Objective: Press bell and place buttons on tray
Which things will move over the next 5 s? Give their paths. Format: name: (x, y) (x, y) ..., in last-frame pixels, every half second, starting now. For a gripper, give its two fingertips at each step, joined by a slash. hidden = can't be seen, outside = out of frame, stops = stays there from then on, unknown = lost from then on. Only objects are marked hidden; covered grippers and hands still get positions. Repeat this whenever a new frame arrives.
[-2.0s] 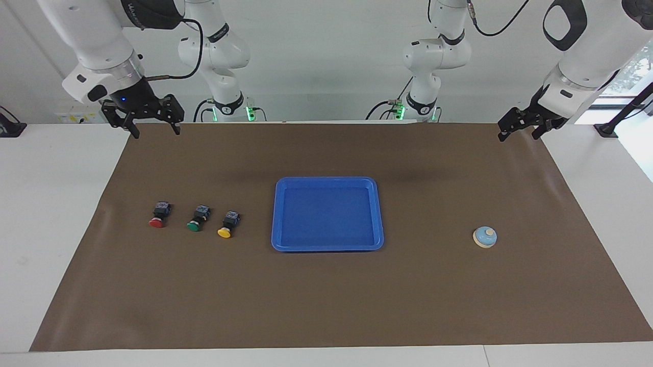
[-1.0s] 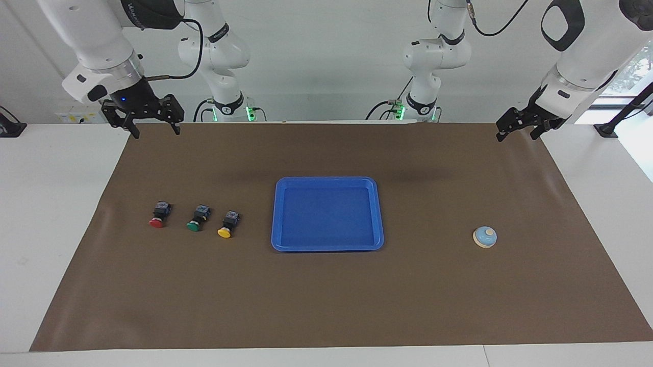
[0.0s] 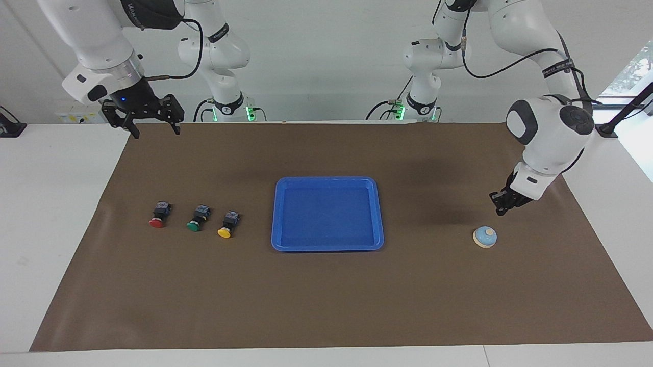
robot's left gripper: (499, 216)/(500, 216) (497, 231)/(497, 231) (496, 232)/(497, 232) (495, 233)/(495, 233) (510, 216)/(514, 215) (518, 169)/(547, 165) (512, 153)/(543, 150) (511, 154)/(542, 150) (504, 148)/(534, 145) stops
robot's right gripper: (139, 135)/(176, 131) (139, 135)/(176, 131) (138, 135)/(176, 131) (138, 135)/(176, 131) (138, 135)/(176, 131) (137, 134)/(175, 131) (138, 133)/(176, 130) (165, 143)/(200, 142) (194, 173)/(225, 175) (208, 204)/(235, 207) (212, 216)/(239, 219)

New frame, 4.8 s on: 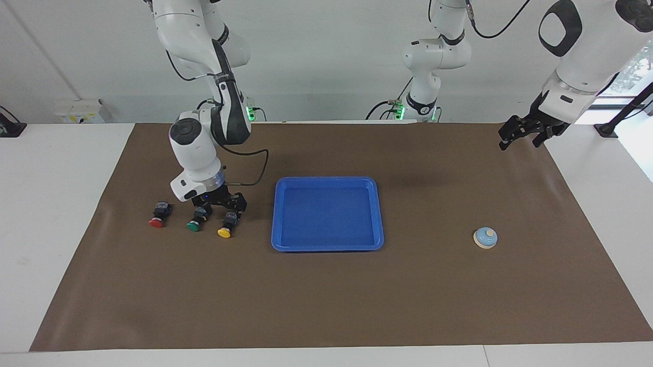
yellow push button: (229, 224) (229, 224) (226, 224) (234, 223) (258, 215) (286, 208) (296, 212) stops
robot's right gripper: (211, 213)/(238, 216) (215, 219)/(240, 221) (222, 222)/(234, 223) (225, 221)/(237, 222) (261, 209)/(274, 209) (293, 205)/(305, 205) (291, 212)/(303, 213) (287, 211)/(306, 213) (265, 199)/(293, 204) (206, 203)/(235, 208) (186, 210)/(213, 216)

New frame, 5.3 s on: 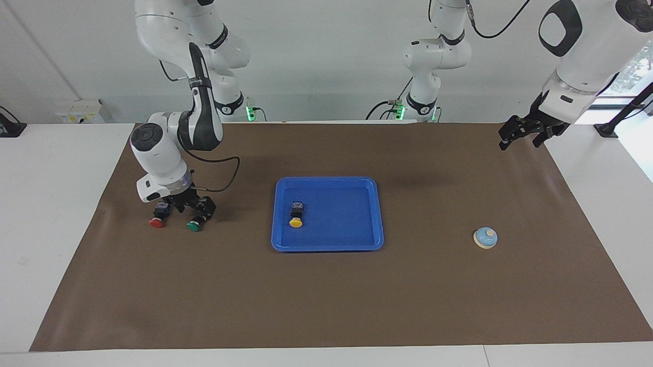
green push button: (198, 218) (197, 218) (200, 217) (229, 213) (283, 206) (308, 209) (313, 213) stops
robot's right gripper: (183, 211)/(208, 217) (190, 216)/(210, 221) (196, 218)/(207, 221) (228, 212)/(241, 214) (287, 202)/(300, 203) (305, 214)/(317, 215) (311, 214)/(322, 215) (301, 211)/(327, 214) (262, 205)/(290, 212) (195, 211)/(224, 218) (150, 206)/(179, 211)

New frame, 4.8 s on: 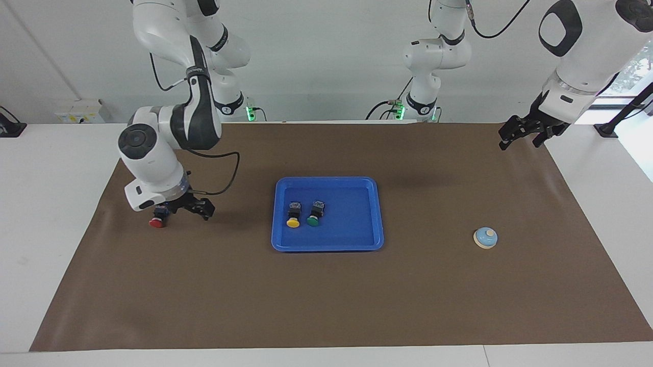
red push button: (159, 214) (159, 214) (159, 214) (159, 214) (161, 216) (196, 216) (262, 207) (319, 201) (335, 204) (342, 209) (344, 210)
robot's right gripper: (165, 209)/(194, 214) (144, 209)/(172, 213) (148, 210)/(174, 214) (150, 211)/(170, 214) (156, 212)/(168, 214) (182, 213)/(194, 215) (260, 203)/(273, 205) (324, 198)/(336, 199) (338, 209)/(350, 209) (328, 209)/(351, 210) (276, 205)/(305, 212)

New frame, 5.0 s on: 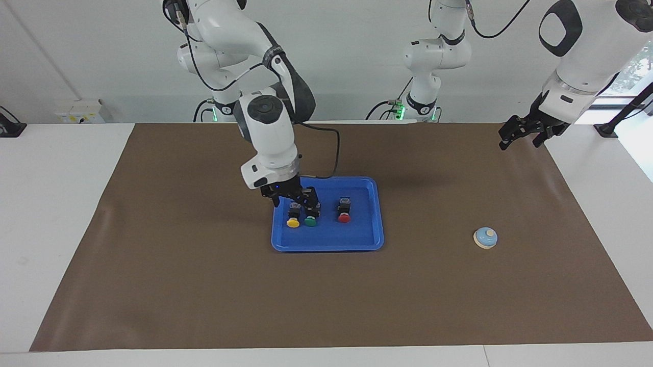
robot's left gripper: (505, 147)/(536, 143) (505, 147)/(536, 143) (505, 147)/(536, 143) (505, 147)/(536, 143) (505, 147)/(536, 143) (505, 147)/(536, 143) (504, 147)/(535, 143) (514, 155)/(519, 155) (509, 204)/(509, 204) (495, 228)/(496, 228) (495, 230)/(495, 230)
robot's right gripper: (279, 205)/(307, 212) (209, 199)/(241, 200) (169, 161)/(203, 159) (147, 136)/(183, 135) stops

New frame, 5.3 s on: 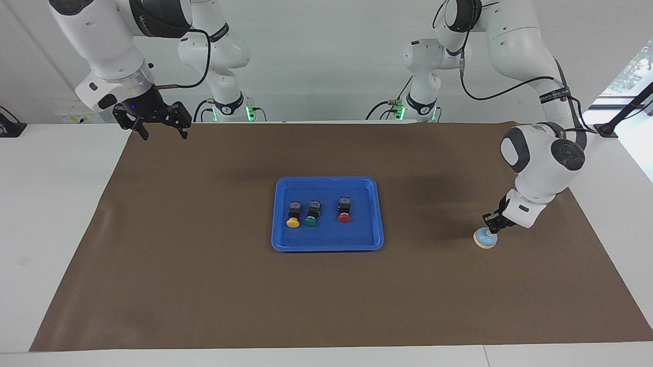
robot's left gripper: (495, 230)/(495, 229) (492, 231)/(492, 231) (494, 231)/(494, 230) (521, 204)/(521, 204) (522, 168)/(540, 165) (517, 142)/(546, 136) (513, 130)/(543, 125) stops
robot's right gripper: (147, 136)/(183, 136) (147, 136)/(183, 136) (147, 136)/(183, 136) (147, 136)/(183, 136) (147, 136)/(183, 136) (148, 136)/(183, 135) (152, 138)/(188, 136) (184, 161)/(218, 161) (238, 193)/(268, 194) (269, 203)/(298, 204) (241, 202)/(271, 205)

